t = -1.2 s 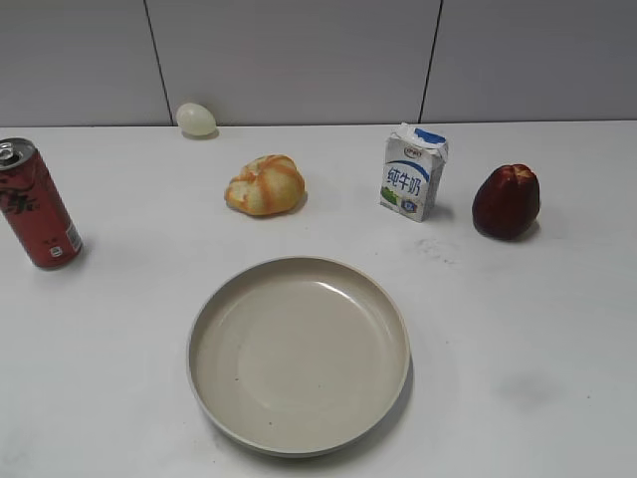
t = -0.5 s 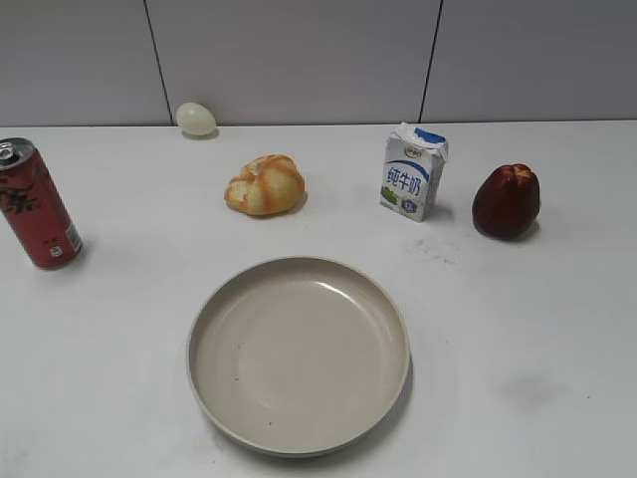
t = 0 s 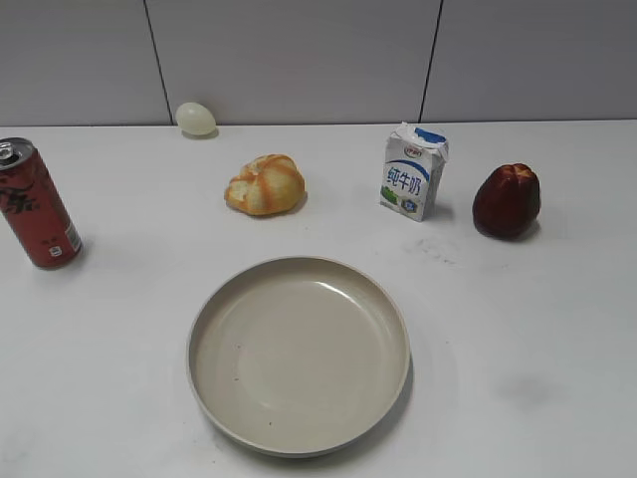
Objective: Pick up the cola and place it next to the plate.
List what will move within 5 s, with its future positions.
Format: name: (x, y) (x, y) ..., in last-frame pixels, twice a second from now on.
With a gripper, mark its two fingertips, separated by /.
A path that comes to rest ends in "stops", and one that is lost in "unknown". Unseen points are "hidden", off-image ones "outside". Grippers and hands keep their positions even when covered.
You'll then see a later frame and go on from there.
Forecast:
red cola can: (35, 203) (35, 203) (35, 203) (35, 203) (49, 208) (67, 214) (84, 221) (110, 251) (133, 284) stops
black robot gripper: outside outside outside (29, 158)/(2, 150) (49, 168)/(18, 158) (74, 180)/(37, 167) (99, 191)/(57, 176) (124, 228)/(83, 212) (136, 255)/(101, 238) (82, 187)/(59, 173) outside

